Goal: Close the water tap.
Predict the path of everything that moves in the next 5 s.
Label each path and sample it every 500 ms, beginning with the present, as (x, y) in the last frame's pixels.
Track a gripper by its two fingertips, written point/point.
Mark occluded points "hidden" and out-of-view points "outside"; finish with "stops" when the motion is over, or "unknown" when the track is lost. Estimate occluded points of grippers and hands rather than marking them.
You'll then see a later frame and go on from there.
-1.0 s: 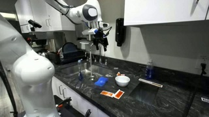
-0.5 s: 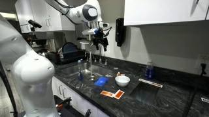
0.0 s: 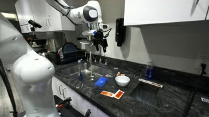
gripper: (105, 52)/(98, 51) (103, 60)/(100, 56) (103, 61)/(103, 57) (104, 61)/(105, 57) (103, 61)/(105, 57) (101, 64)/(105, 60) (102, 65)/(107, 62) (106, 67)/(111, 63) (106, 64)/(111, 61) (107, 62)/(109, 60) (109, 60)/(109, 60)

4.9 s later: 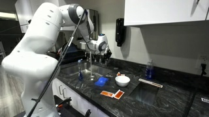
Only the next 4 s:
gripper: (108, 60)/(109, 60) (112, 59)/(112, 59) (109, 58)/(109, 58) (105, 57)/(105, 57) (105, 60)/(105, 60) (107, 62)/(107, 62) (109, 61)/(109, 61) (112, 61)/(112, 61) (110, 61)/(110, 61)

